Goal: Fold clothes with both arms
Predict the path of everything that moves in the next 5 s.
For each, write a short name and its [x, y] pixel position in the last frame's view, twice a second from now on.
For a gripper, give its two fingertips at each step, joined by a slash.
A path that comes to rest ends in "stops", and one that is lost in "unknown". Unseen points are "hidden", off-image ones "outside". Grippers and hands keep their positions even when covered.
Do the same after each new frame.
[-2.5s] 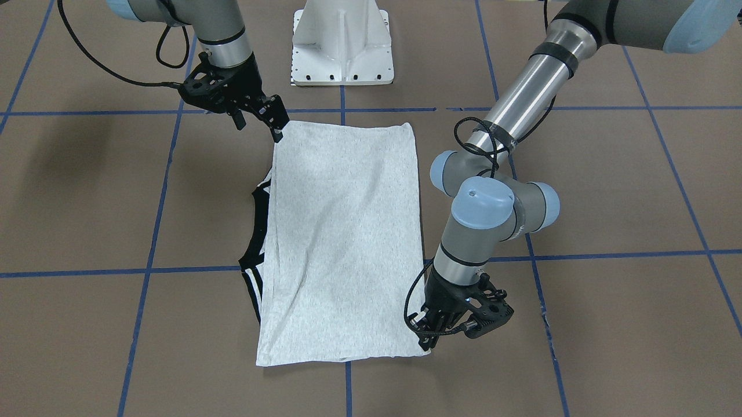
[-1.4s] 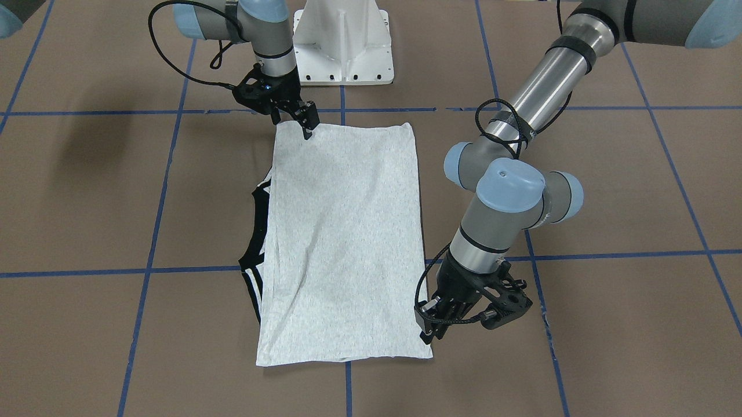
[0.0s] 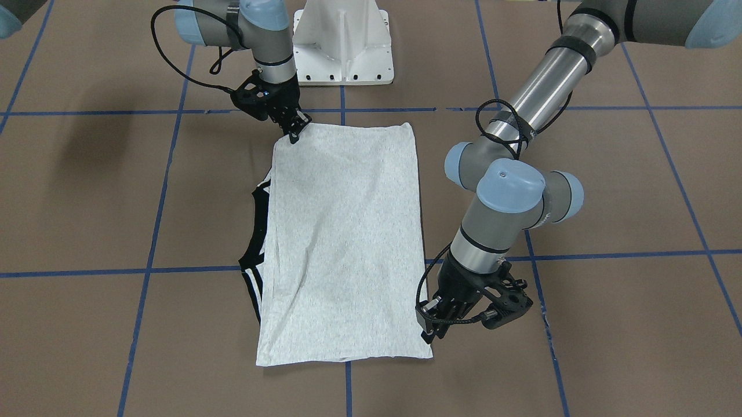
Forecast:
robot's left gripper: [437, 336]/[426, 341] [438, 332]/[426, 337] [437, 317]/[426, 321] [436, 311]/[426, 315] [436, 311]/[426, 315] [436, 311]/[426, 315] [437, 311]/[426, 315] [437, 311]/[427, 315] [438, 311]/[427, 315] [442, 284]/[432, 287] [413, 193]/[401, 196]
robot's right gripper: [295, 143]/[289, 139] [302, 141]/[300, 140] [301, 141]/[299, 140] [307, 149]/[289, 138] [309, 152]/[284, 137] [308, 154]/[282, 138] [304, 154]/[286, 142] [297, 150]/[295, 149] stops

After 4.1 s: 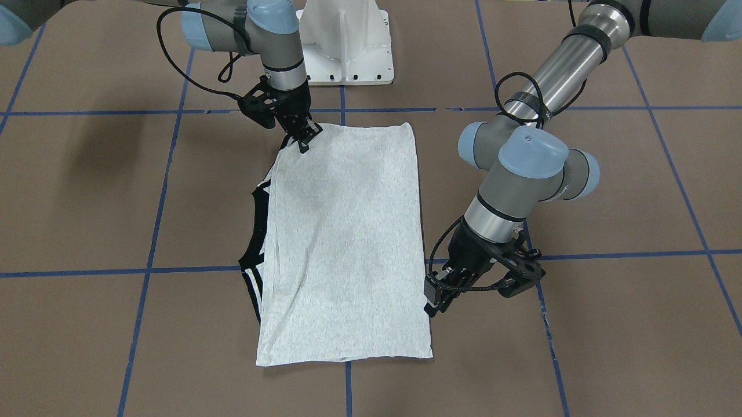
grey shirt with black trim: [341, 246] [341, 246] [341, 246] [341, 246] [341, 245] [341, 245] [339, 238] [335, 218] [331, 202] [334, 219] [338, 237]
robot's left gripper: [439, 310]/[429, 314] [437, 267]/[427, 271] [411, 177]/[399, 180] [410, 145]/[395, 150] [416, 138]/[397, 147] [416, 137]/[398, 145] [399, 128]/[398, 128] [383, 94]/[382, 94] [382, 105]/[381, 105] [413, 181]/[412, 181] [421, 235]/[420, 235]
robot's right gripper: [304, 152]/[302, 151] [304, 149]/[303, 148] [302, 148]/[300, 147] [300, 145]/[298, 144] [299, 144]/[297, 143] [299, 143]/[298, 142] [298, 139]/[296, 139] [282, 109]/[281, 108] [277, 111]/[275, 110] [275, 180]/[274, 178] [279, 257]/[277, 256]

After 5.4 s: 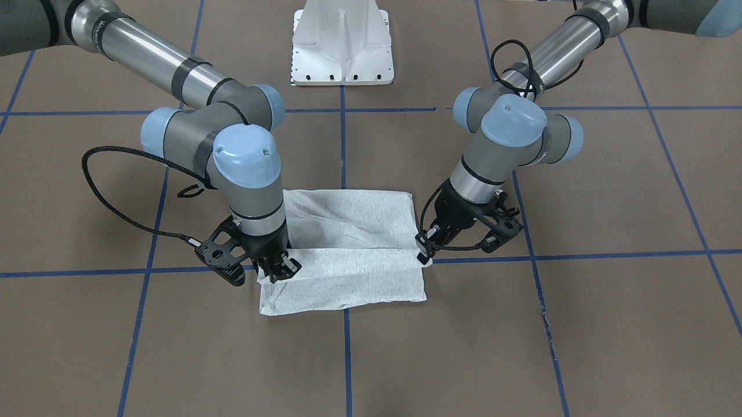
robot's left gripper: [423, 261]/[422, 261] [435, 281]/[428, 285] [454, 291]/[435, 301] [462, 290]/[443, 298] [471, 284]/[453, 291] [481, 276]/[463, 284] [487, 271]/[468, 279] [497, 270]/[477, 275] [552, 261]/[526, 257] [669, 259]/[636, 249] outside
robot's right gripper: [275, 278]/[272, 276] [276, 302]/[255, 289] [270, 313]/[229, 293] [315, 274]/[277, 257] [321, 250]/[314, 247] [298, 303]/[298, 303] [267, 347]/[267, 347] [245, 334]/[245, 334] [114, 307]/[114, 307] [14, 241]/outside outside

